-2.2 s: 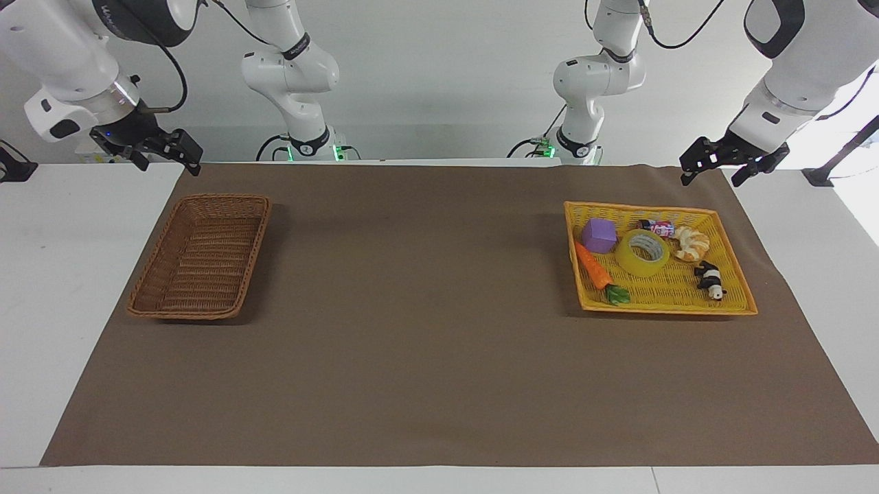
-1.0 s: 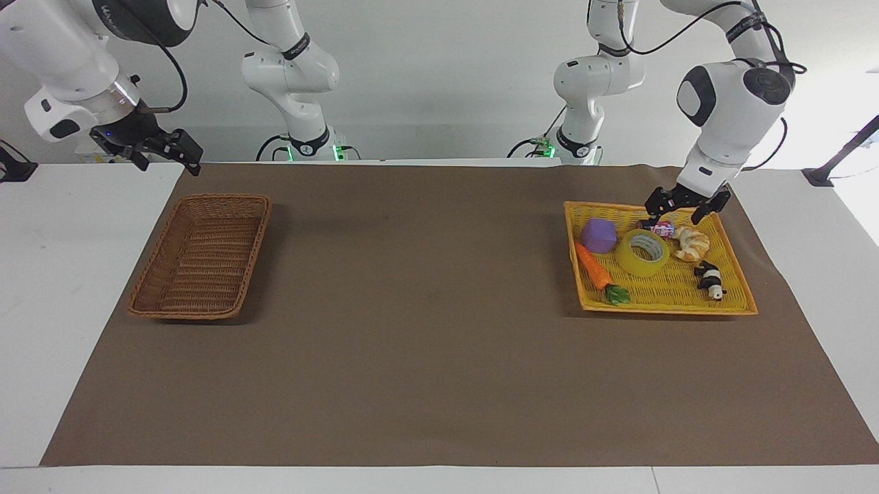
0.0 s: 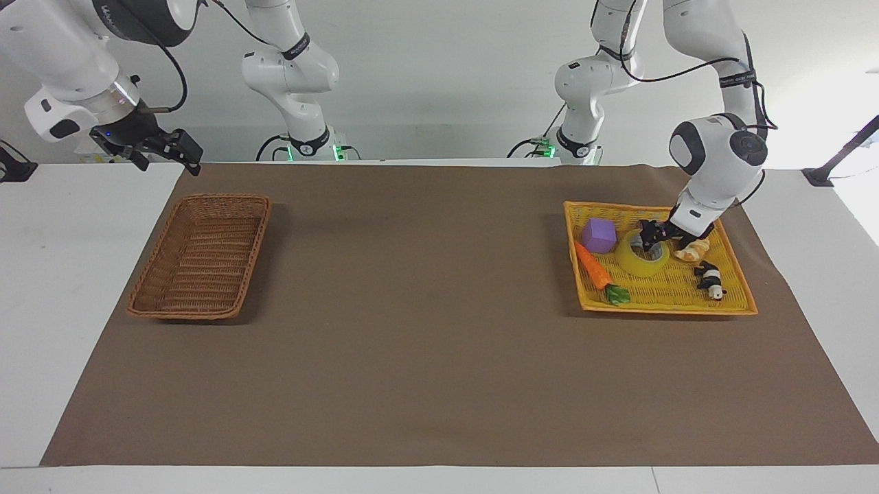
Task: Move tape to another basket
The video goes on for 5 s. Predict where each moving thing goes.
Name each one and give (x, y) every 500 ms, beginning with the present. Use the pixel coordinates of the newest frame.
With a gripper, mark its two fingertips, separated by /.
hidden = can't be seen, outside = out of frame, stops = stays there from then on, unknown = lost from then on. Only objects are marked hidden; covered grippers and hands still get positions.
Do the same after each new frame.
yellow tape roll: (643, 252) (643, 252) (643, 252) (650, 248) (613, 245) (531, 241) (511, 238) stops
robot's left gripper: (647, 249)/(681, 247) (646, 251)/(679, 251) (650, 257)/(664, 257) (657, 256)/(665, 256) (632, 253)/(641, 253) (535, 250)/(544, 251) (522, 246)/(531, 247) stops
robot's right gripper: (147, 166)/(195, 171) (147, 167)/(195, 171) (147, 166)/(195, 171) (147, 167)/(195, 171) (147, 166)/(195, 171) (147, 167)/(195, 171) (190, 184)/(233, 170) (306, 225)/(329, 199) (411, 238)/(431, 215) (450, 236)/(467, 216) (468, 236)/(485, 219)

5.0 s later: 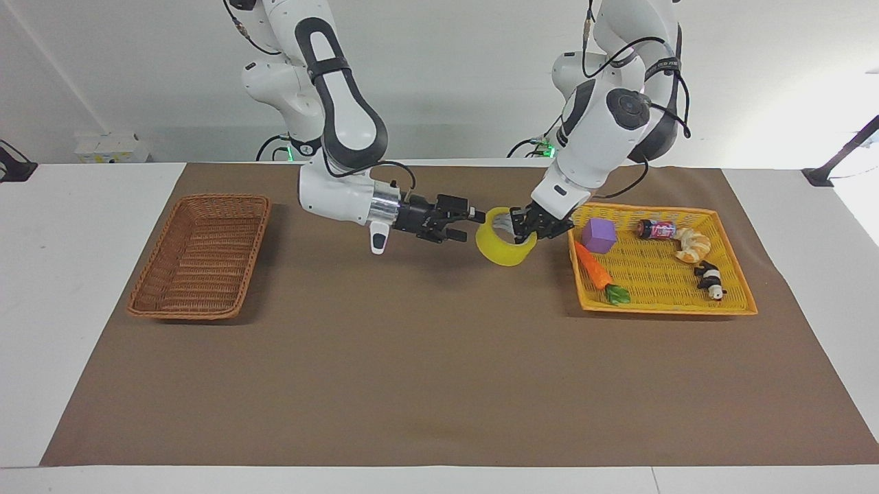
yellow tape roll: (507, 236) (507, 236) (507, 236) (507, 236) (507, 236) (507, 236) (503, 240) (454, 248) (327, 239) (204, 225) (208, 242)
robot's left gripper: (518, 245)/(527, 246) (518, 245)/(527, 246) (518, 245)/(527, 246) (518, 245)/(527, 246) (518, 245)/(527, 246) (518, 245)/(527, 246) (512, 237)/(541, 241) (591, 213)/(631, 214) (692, 219)/(736, 217) (715, 215)/(760, 214) (714, 215)/(759, 215)
robot's right gripper: (467, 236)/(484, 219) (476, 233)/(495, 214) (477, 237)/(495, 219) (479, 240)/(497, 222) (483, 239)/(497, 225) (485, 239)/(497, 227) (485, 241)/(497, 229) (447, 251)/(457, 239) (315, 240)/(321, 228) (174, 218)/(179, 207) (197, 242)/(202, 231)

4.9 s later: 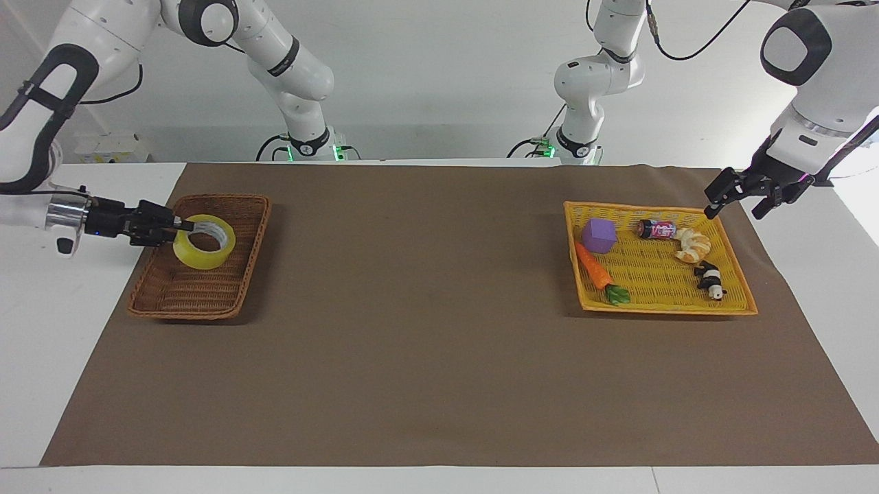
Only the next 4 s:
robot's left gripper: (711, 216)/(756, 215) (714, 215)/(761, 214) (715, 202)/(764, 201) stops
robot's right gripper: (190, 240)/(195, 229) (203, 240)/(208, 229) (203, 243)/(209, 232) (199, 247)/(210, 230) (177, 250)/(198, 228) (165, 237)/(200, 214) (180, 204)/(226, 194) (154, 172)/(205, 168) (153, 175)/(203, 173)

